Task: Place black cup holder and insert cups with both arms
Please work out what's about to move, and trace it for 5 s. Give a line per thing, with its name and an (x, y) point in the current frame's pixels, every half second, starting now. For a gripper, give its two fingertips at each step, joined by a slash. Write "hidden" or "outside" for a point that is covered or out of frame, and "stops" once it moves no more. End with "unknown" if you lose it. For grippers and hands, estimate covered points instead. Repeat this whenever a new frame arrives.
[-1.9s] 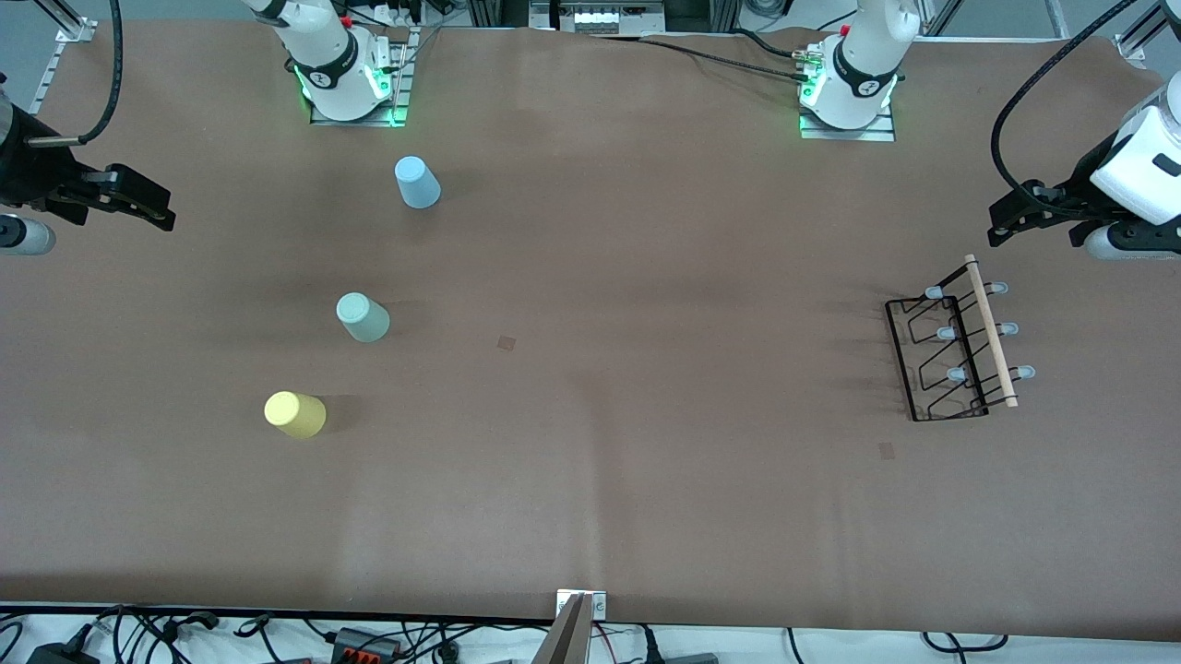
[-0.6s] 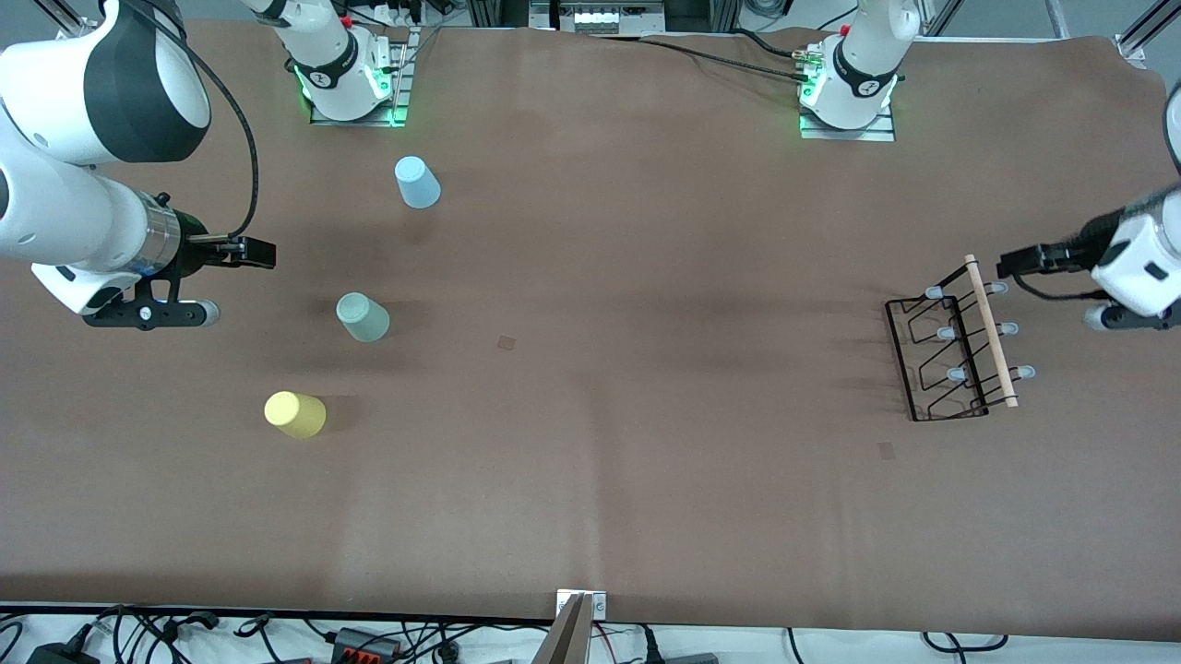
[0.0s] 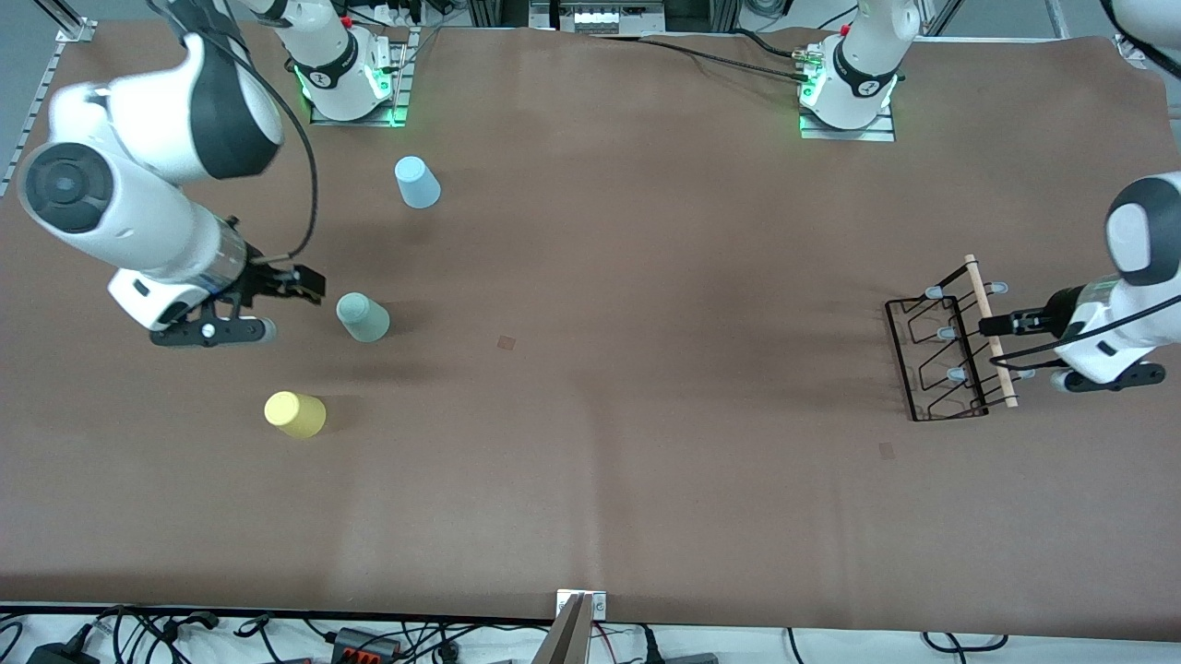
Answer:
black wire cup holder with wooden handle: (954, 345) (954, 345) (953, 344) (942, 337) (801, 348) (690, 346) (677, 339) (668, 333) stops
pale green cup: (362, 317) (362, 317) (362, 317) (362, 317) (362, 317) (362, 318) (362, 323) (365, 324) (402, 309) (503, 303) (585, 324)
robot's left gripper: (983, 327)/(1038, 320) (974, 329)/(1001, 326) (976, 323)/(987, 322) (968, 311)/(978, 311) (822, 315)/(832, 317) (689, 312)/(699, 313) (670, 304)/(679, 304) (662, 304)/(678, 303) (666, 324)/(722, 326) (788, 317)/(853, 319) (880, 282)/(947, 288)
robot's right gripper: (250, 301)/(313, 298) (295, 335)/(349, 332) (319, 330)/(369, 327) (325, 320)/(374, 317) (328, 317)/(377, 313) (333, 315)/(375, 312) (338, 317)/(371, 315) (331, 322)/(368, 319) (368, 296)/(408, 299) (490, 280)/(529, 287) (568, 313)/(607, 321)

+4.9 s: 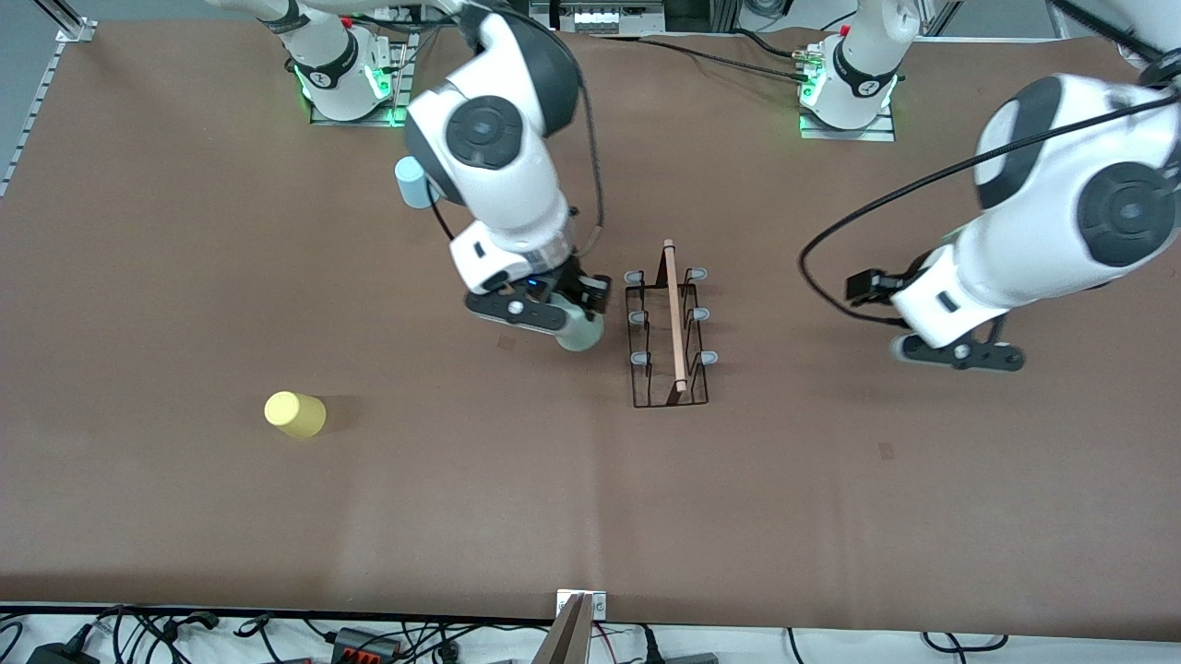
pale green cup: (574, 325) (613, 321) (640, 320) (635, 324) stops
robot's left gripper: (854, 300)/(921, 307) (917, 271)/(985, 274) (988, 269)/(1061, 266) (995, 256)/(1068, 255) stops
robot's right gripper: (549, 306)/(588, 315) (605, 305)/(644, 312) (621, 303)/(658, 308) (612, 303)/(668, 310) (544, 329)/(604, 333) (355, 362)/(413, 362) (229, 402)/(285, 399) (252, 403)/(304, 399) (251, 412)/(303, 407) (261, 414)/(301, 409) (266, 416)/(302, 411)

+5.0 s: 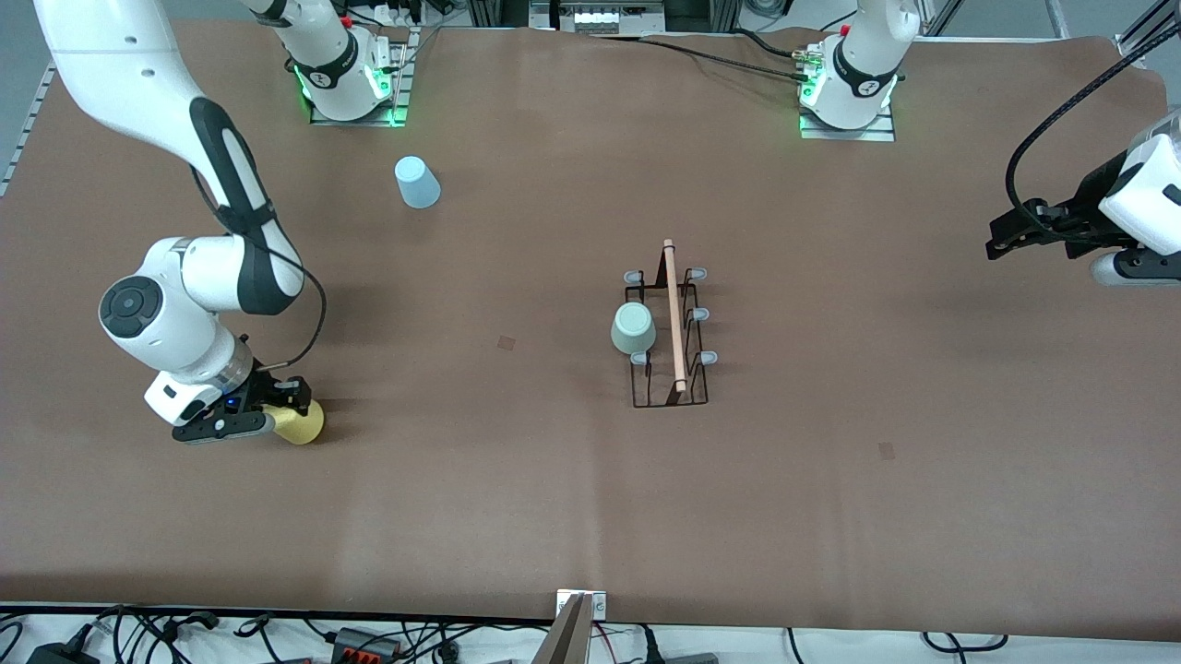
yellow cup: (293, 419) (414, 327) (527, 255) (598, 246) (627, 259) (631, 272) (636, 285) stops
robot's right gripper: (266, 416)/(302, 411) (355, 322)/(395, 317) (509, 239)/(547, 242) (592, 224)/(629, 231) (602, 248)/(638, 256) (610, 252)/(647, 260) (606, 255)/(653, 266) (580, 267)/(637, 279) (373, 269)/(437, 283) (93, 255)/(166, 264) (10, 192)/(88, 208)

